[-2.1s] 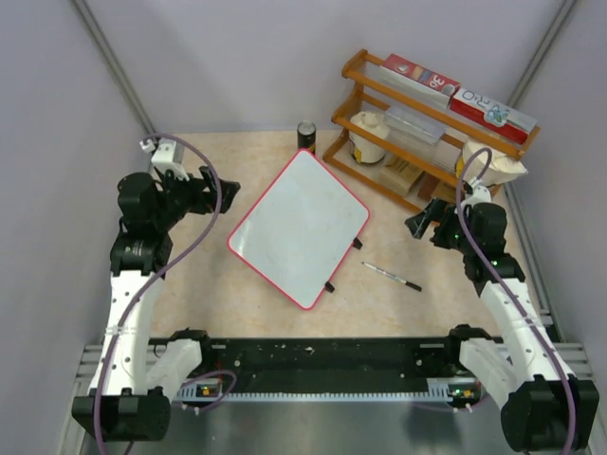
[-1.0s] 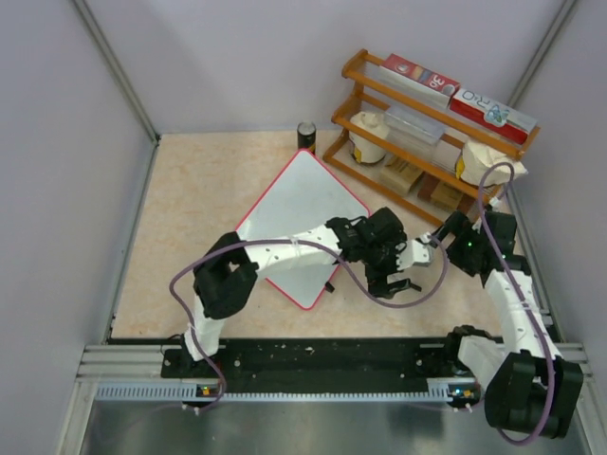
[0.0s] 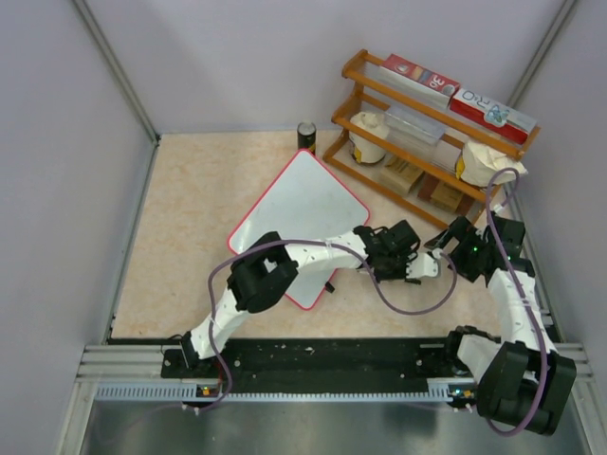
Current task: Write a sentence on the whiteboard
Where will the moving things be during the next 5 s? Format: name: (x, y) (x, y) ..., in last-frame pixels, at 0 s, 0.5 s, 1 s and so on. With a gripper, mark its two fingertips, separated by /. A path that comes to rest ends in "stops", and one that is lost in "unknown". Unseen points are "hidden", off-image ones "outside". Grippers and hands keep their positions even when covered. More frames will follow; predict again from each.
white marker with black cap: (390, 276) (379, 261) (366, 241) (357, 237) (355, 234) (353, 232) (350, 219) (343, 209) (343, 209) (344, 209) (349, 207)
robot's left gripper: (390, 275)/(390, 278) (373, 279)/(373, 279) (367, 243)/(367, 243) (359, 232)/(359, 232) (352, 228)/(358, 236) (342, 241)/(348, 249) (340, 242)/(340, 242) (333, 230)/(333, 230) (332, 232)/(332, 232) (332, 236)/(332, 236) (314, 225)/(327, 245)
robot's right gripper: (427, 244)/(448, 264) (425, 243)/(446, 262) (407, 220)/(426, 230) (365, 215)/(374, 217) (363, 212)/(364, 213) (363, 210)/(364, 211) (354, 204)/(368, 204) (349, 216)/(355, 206) (337, 221)/(339, 216) (336, 216)/(336, 215) (342, 208)/(342, 208)

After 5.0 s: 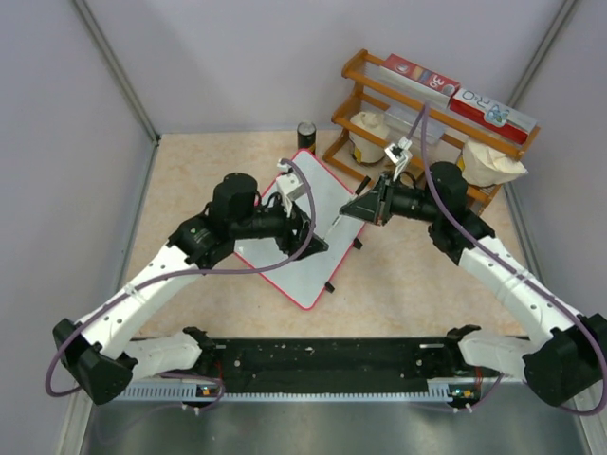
white marker with black cap: (346, 208) (384, 205) (396, 215) (395, 218) (392, 218) (391, 217) stops
robot's left gripper: (316, 226)/(328, 246) (341, 259)/(349, 270) (347, 282)/(347, 282) (327, 286)/(327, 286) (305, 293)/(305, 293) (295, 284)/(306, 290) (287, 297)/(307, 299) (279, 310)/(299, 311) (280, 303)/(297, 302) (278, 299)/(292, 299) (278, 295)/(290, 295)
robot's right gripper: (341, 209)/(341, 209) (391, 205)/(391, 205) (392, 218)/(393, 218) (392, 219)/(392, 219) (388, 218)/(388, 218) (386, 217)/(387, 217) stops

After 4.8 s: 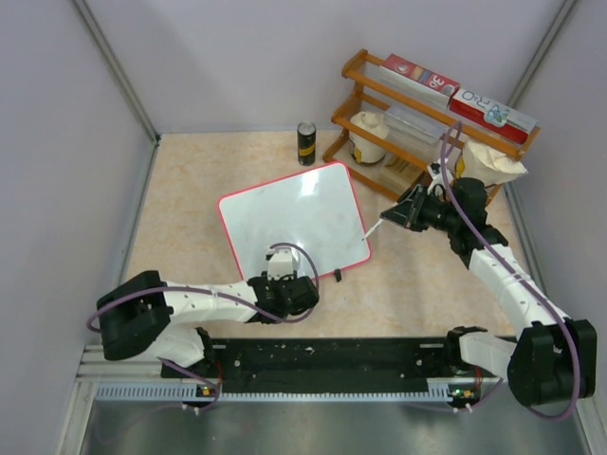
red-framed whiteboard: (295, 227) (296, 227) (302, 234) (326, 254) stops
robot's left gripper: (277, 296)/(289, 295) (282, 294)/(287, 294) (288, 303)/(293, 303) (300, 318)/(305, 318) (299, 323)/(324, 328) (308, 321)/(331, 329) (312, 317)/(336, 326) (315, 273)/(340, 284) (274, 202)/(298, 207) (231, 225)/(248, 218) (239, 227)/(250, 224)

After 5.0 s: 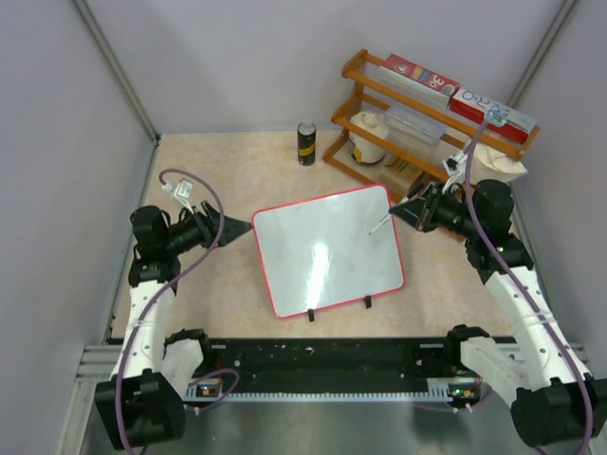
white marker with black cap: (396, 209) (374, 209) (364, 207) (363, 205) (363, 205) (361, 204) (357, 203) (355, 202) (349, 202) (341, 202) (332, 202)
robot's left gripper: (239, 226)/(251, 224) (239, 229)/(252, 229) (240, 231)/(253, 232) (240, 231)/(253, 232) (240, 233)/(253, 233) (240, 239)/(253, 237) (243, 236)/(254, 231) (257, 226)/(266, 222) (263, 223)/(269, 222) (268, 226)/(268, 226) (267, 227)/(267, 227)
robot's right gripper: (392, 208)/(392, 208) (368, 209)/(369, 209) (358, 208)/(359, 207) (358, 205)/(358, 204) (358, 204)/(358, 204) (356, 204)/(356, 203) (351, 203)/(352, 202) (349, 203)/(350, 202) (347, 203)/(347, 203) (336, 203)/(336, 202) (325, 203)/(325, 202)

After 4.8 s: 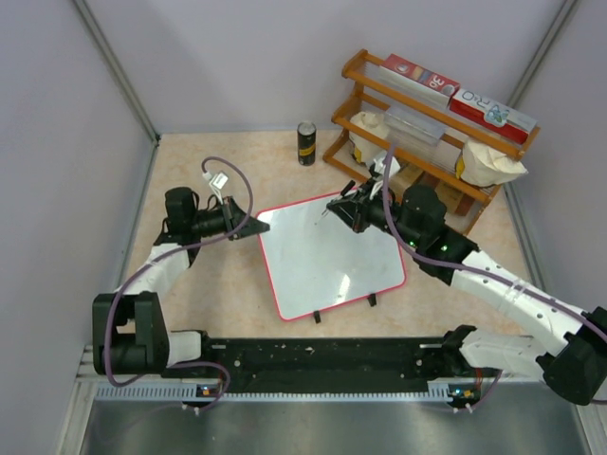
white marker with black cap: (335, 203) (327, 202) (318, 202) (309, 201) (303, 198) (304, 202) (307, 209) (309, 213) (311, 205) (312, 199) (311, 200)
robot's right gripper: (329, 203)/(330, 202) (319, 203)/(320, 203) (313, 203)/(314, 202) (303, 200)/(304, 199) (297, 198)/(298, 197) (299, 204)/(300, 203) (301, 211)/(302, 210) (302, 219)/(302, 218) (307, 207)/(308, 206) (306, 200)/(307, 200) (307, 199)/(308, 199)

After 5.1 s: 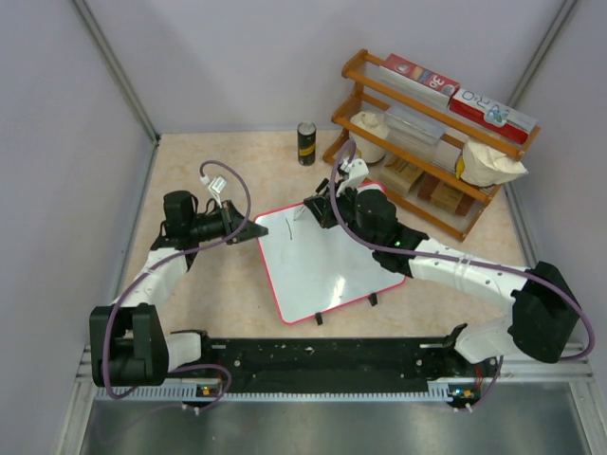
white marker with black cap: (311, 200) (309, 203) (307, 206) (310, 209) (315, 211) (319, 211) (320, 207) (320, 207) (319, 208) (321, 206) (322, 203)
robot's right gripper: (307, 199)/(308, 199) (304, 203)/(305, 202) (303, 208)/(303, 208) (305, 209)/(306, 209) (310, 211)/(311, 211) (317, 207)/(318, 207) (317, 204)/(318, 204) (314, 208)/(314, 208) (314, 208)/(315, 208) (317, 206)/(317, 205) (319, 202)/(320, 202)

